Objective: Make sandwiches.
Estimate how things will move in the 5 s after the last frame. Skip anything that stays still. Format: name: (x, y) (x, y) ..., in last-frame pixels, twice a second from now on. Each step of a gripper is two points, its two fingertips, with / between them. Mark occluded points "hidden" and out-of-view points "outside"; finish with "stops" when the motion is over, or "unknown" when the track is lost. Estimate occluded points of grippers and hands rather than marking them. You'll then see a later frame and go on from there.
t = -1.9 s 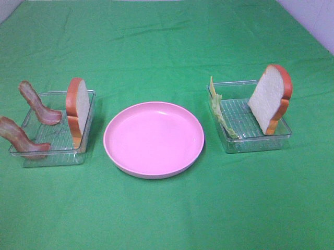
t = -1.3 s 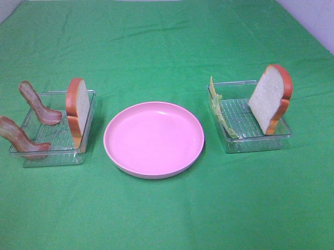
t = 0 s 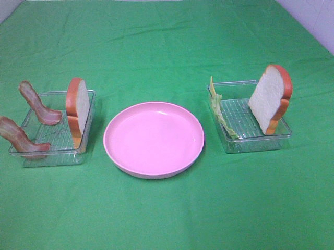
white bread slice: (78, 111) (78, 111) (78, 111) (78, 111) (78, 111) (78, 111) (78, 111) (77, 112) (75, 110) (81, 84) (123, 100)
left gripper: outside outside outside outside (0, 74)/(40, 71) (30, 92)/(71, 92) (49, 103)/(87, 104) (62, 103)/(84, 104) (61, 96)/(78, 99) (60, 67)/(78, 70) (101, 91)/(114, 88)

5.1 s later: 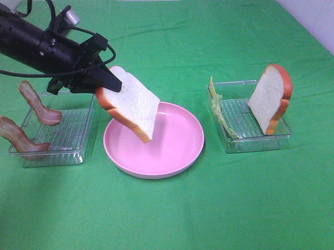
white bread slice: (128, 103) (144, 118) (160, 132) (160, 134) (159, 135) (154, 140) stops
left gripper: (107, 94)/(120, 91) (123, 109)/(135, 106) (140, 124)/(151, 120) (138, 127)/(156, 118) (137, 129)/(162, 116) (117, 121)/(145, 120) (77, 81)/(111, 86) (33, 59)/(61, 67) (0, 61)/(15, 67) outside outside

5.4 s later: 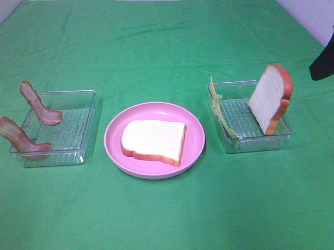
green lettuce leaf: (222, 116) (222, 116) (222, 116) (222, 116) (224, 116) (228, 116) (233, 111) (219, 88) (160, 78) (127, 118) (137, 132)
right gripper: (314, 80)/(333, 79) (237, 87)/(277, 84) (212, 95)/(247, 93) (207, 111)/(240, 109) (209, 120)/(233, 119) (220, 120)/(230, 119) (230, 112)/(234, 111) (218, 88)/(221, 88) (159, 76)/(162, 78) (125, 115)/(128, 117) (138, 127)/(141, 128)

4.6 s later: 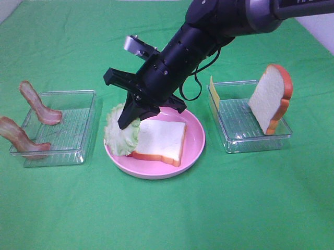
green lettuce leaf: (122, 130) (140, 132) (148, 133) stops
right gripper: (120, 127)/(123, 129) (141, 127)/(146, 128) (136, 124)/(171, 121) (164, 91)/(200, 81) (206, 81)/(249, 66) outside outside outside outside outside outside

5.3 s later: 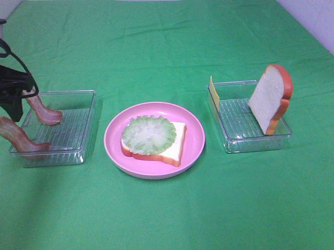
bacon strip: (22, 140) (22, 140) (22, 140) (23, 140) (29, 132) (78, 118) (143, 102) (161, 107) (162, 121) (155, 128) (154, 129)
left gripper: (0, 122)/(17, 121) (0, 129)/(20, 128) (0, 133)/(23, 132) (7, 131)/(17, 132) (19, 120)/(25, 122) (70, 106)/(75, 106) (136, 91)/(140, 89) (152, 101)/(157, 99) (151, 120)/(156, 118) (134, 127)/(141, 124) (100, 103)/(119, 100)

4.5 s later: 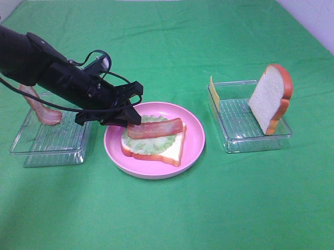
bacon strip: (39, 106) (39, 106) (39, 106) (39, 106) (39, 106) (39, 106) (39, 106) (40, 106) (48, 101) (77, 84) (105, 67)
left gripper: (133, 127)/(140, 124) (97, 102)/(117, 99) (61, 76)/(95, 73) (27, 57)/(68, 55) (0, 64)/(26, 63) (1, 92)/(35, 91) (8, 98)/(36, 97) (18, 96)/(29, 95) (30, 91)/(35, 90) (60, 73)/(65, 71) (91, 55)/(96, 52)

